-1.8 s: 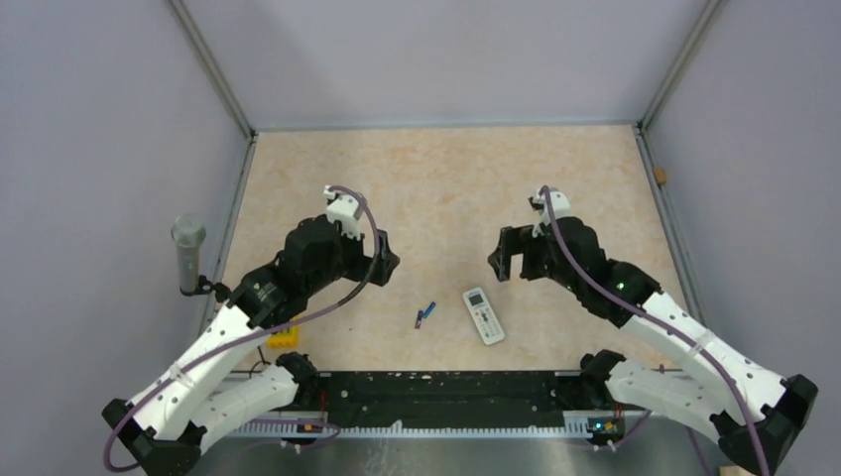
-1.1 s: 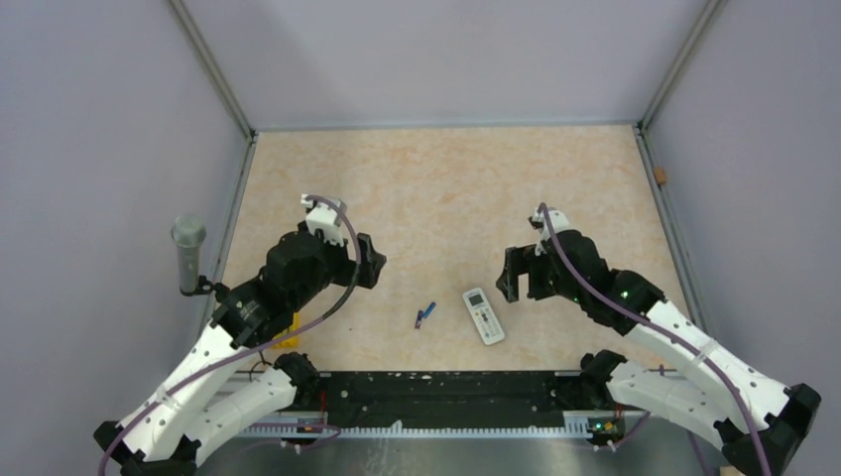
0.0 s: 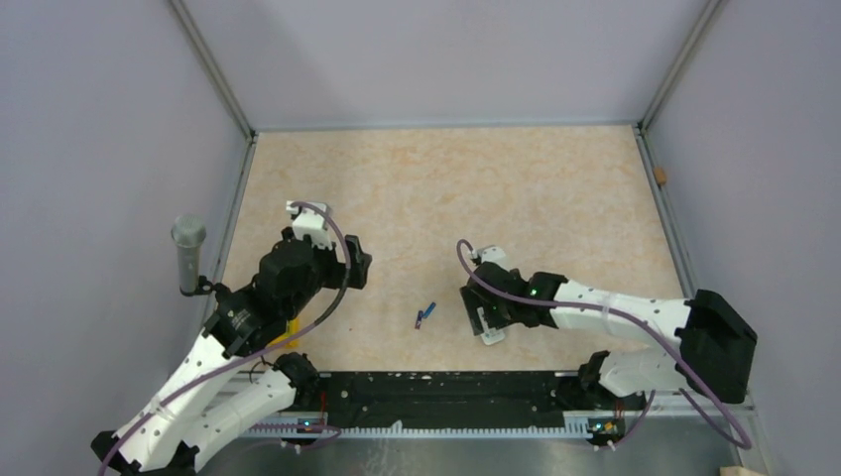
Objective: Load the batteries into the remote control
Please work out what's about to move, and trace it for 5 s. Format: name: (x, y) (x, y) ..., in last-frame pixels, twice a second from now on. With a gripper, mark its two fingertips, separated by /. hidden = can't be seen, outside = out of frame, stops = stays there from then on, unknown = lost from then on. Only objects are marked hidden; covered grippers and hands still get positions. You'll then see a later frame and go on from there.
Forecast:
white remote control: (482, 316) (482, 316) (482, 316) (479, 310) (473, 296) (456, 280) (434, 277) (417, 277) (413, 278) stops
robot's left gripper: (328, 251)/(368, 256) (327, 250)/(367, 256) (329, 251)/(369, 257) (340, 256)/(378, 260) (374, 266)/(406, 269) (398, 262)/(414, 259) (409, 255)/(412, 255) (411, 256)/(411, 257) (411, 258)/(410, 259) (410, 259)/(410, 259) (401, 261)/(405, 255)
robot's right gripper: (474, 323)/(505, 311) (475, 332)/(503, 322) (482, 330)/(498, 324) (479, 326)/(496, 320) (472, 312)/(489, 307) (454, 293)/(465, 289) (436, 291)/(439, 287) (418, 296)/(420, 292) (414, 297)/(415, 293) (418, 299)/(423, 291) (408, 302)/(427, 283)

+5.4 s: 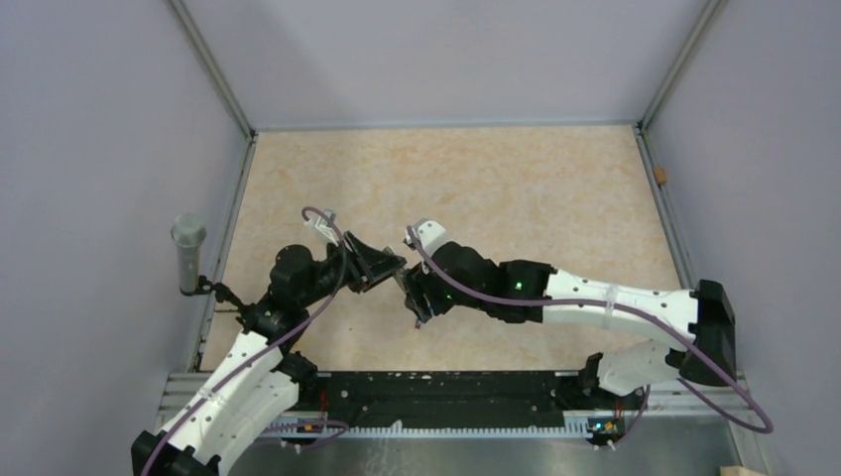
white remote control: (407, 279) (409, 280) (413, 280) (427, 291) (427, 313) (418, 327) (414, 329) (410, 332) (410, 333) (412, 326) (411, 311)
grey battery cover: hidden hidden hidden (436, 301) (438, 323) (431, 337) (428, 339) (425, 341) (424, 342) (425, 335) (426, 316)
robot's left gripper: (397, 265)/(403, 258) (396, 266)/(402, 258) (398, 269)/(406, 258) (402, 280)/(412, 276) (404, 299)/(409, 305) (399, 318)/(400, 330) (400, 328)/(399, 336) (400, 327)/(399, 336) (401, 325)/(401, 331) (402, 325)/(402, 329) (401, 306)/(403, 308)
robot's right gripper: (407, 303)/(426, 286) (412, 295)/(417, 290) (420, 297)/(426, 292) (440, 305)/(445, 300) (444, 336)/(446, 331) (428, 349)/(429, 345) (420, 346)/(420, 342) (420, 346)/(421, 342) (426, 350)/(427, 346) (426, 350)/(427, 345) (439, 335)/(449, 319)

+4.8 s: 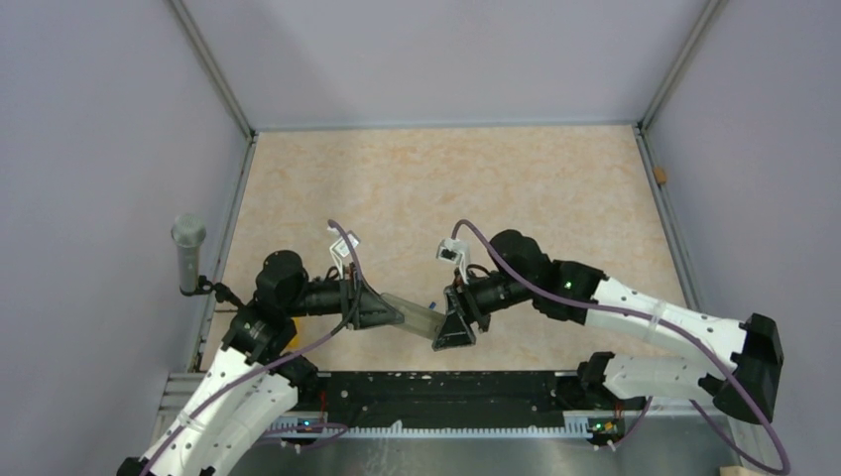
white remote control: (413, 317) (409, 301) (407, 294) stops
grey battery cover: (427, 323) (423, 304) (423, 295) (422, 292) stops
robot's left gripper: (402, 312)/(403, 315) (398, 300)/(402, 300) (398, 294)/(401, 293) stops
robot's right gripper: (433, 344)/(440, 329) (445, 317)/(459, 306) (435, 297)/(448, 292) (425, 290)/(438, 286) stops

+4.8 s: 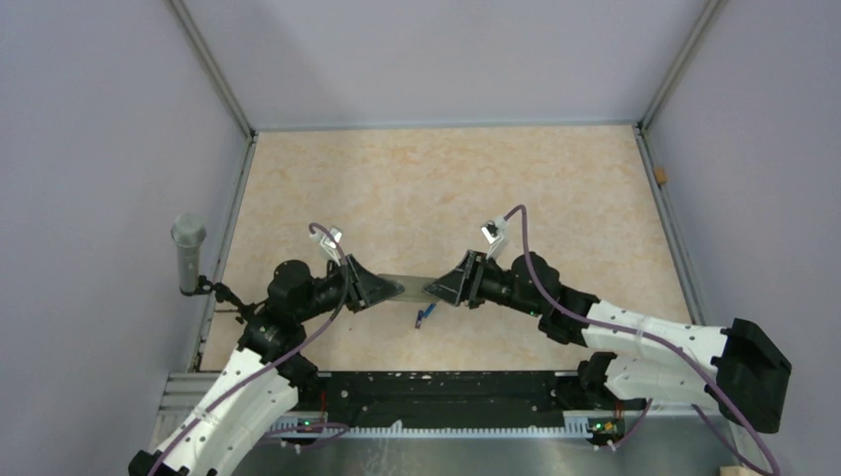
white remote control: (406, 288) (406, 288) (405, 290) (405, 288) (410, 276) (414, 265) (415, 268) (413, 291) (416, 318) (422, 331) (423, 335)
grey battery cover: (422, 288) (422, 288) (422, 288) (427, 291) (463, 319) (499, 347) stops
robot's left gripper: (400, 289)/(403, 287) (401, 288)/(403, 287) (398, 292)/(402, 290) (399, 290)/(402, 288) (407, 281)/(411, 279) (410, 265)/(415, 263) (413, 268)/(417, 266) (405, 288)/(409, 286) (413, 324)/(416, 320) (414, 330)/(418, 326) (415, 339)/(422, 330)
robot's right gripper: (423, 288)/(432, 288) (423, 288)/(432, 288) (421, 287)/(428, 286) (426, 288)/(435, 288) (434, 276)/(445, 276) (449, 275)/(463, 275) (457, 285)/(472, 282) (456, 302)/(473, 295) (463, 297)/(482, 291) stops

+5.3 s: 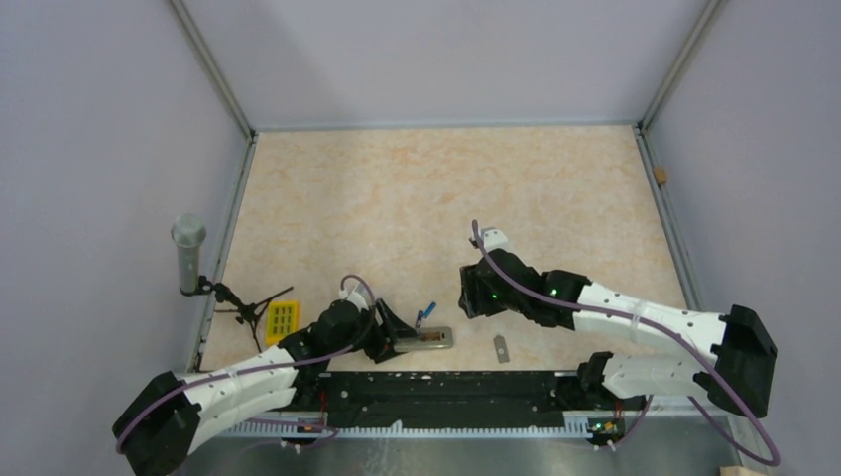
robot's left gripper: (407, 347)/(420, 334) (399, 352)/(423, 336) (376, 344)/(406, 332) (379, 329)/(409, 322) (378, 324)/(407, 321) stops
robot's right gripper: (460, 303)/(479, 296) (452, 306)/(471, 299) (443, 307)/(460, 301) (432, 301)/(447, 293) (425, 305)/(436, 291) (429, 318)/(430, 299) (434, 319)/(427, 302) (434, 315)/(429, 301) (432, 314)/(430, 306) (436, 310)/(436, 309) (450, 308)/(450, 307)

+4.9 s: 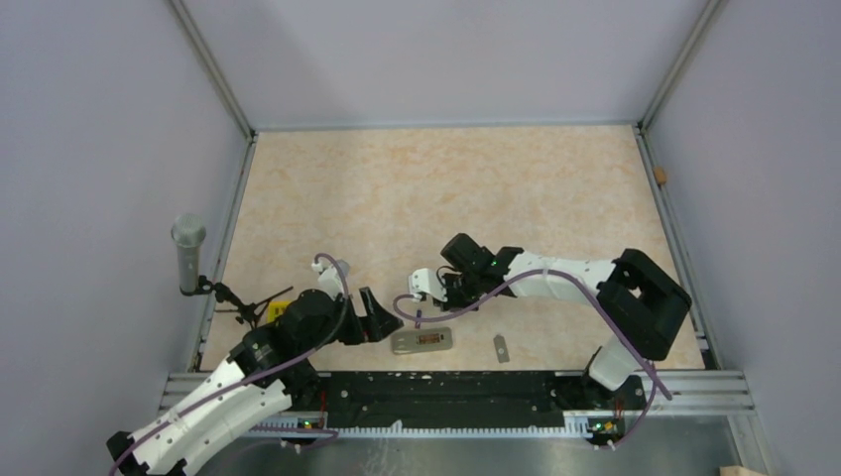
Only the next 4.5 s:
robot's left gripper: (374, 325)/(401, 322) (382, 339)/(409, 334) (396, 343)/(423, 337) (405, 335)/(433, 328) (385, 319)/(416, 313) (373, 317)/(405, 309) (370, 319)/(403, 311) (368, 322)/(401, 315) (364, 325)/(397, 318) (362, 327)/(396, 319)
robot's right gripper: (450, 309)/(450, 308) (446, 319)/(446, 319) (451, 331)/(451, 330) (457, 332)/(457, 331) (455, 333)/(455, 332) (450, 335)/(450, 334) (449, 338)/(449, 337) (449, 340)/(449, 340) stops

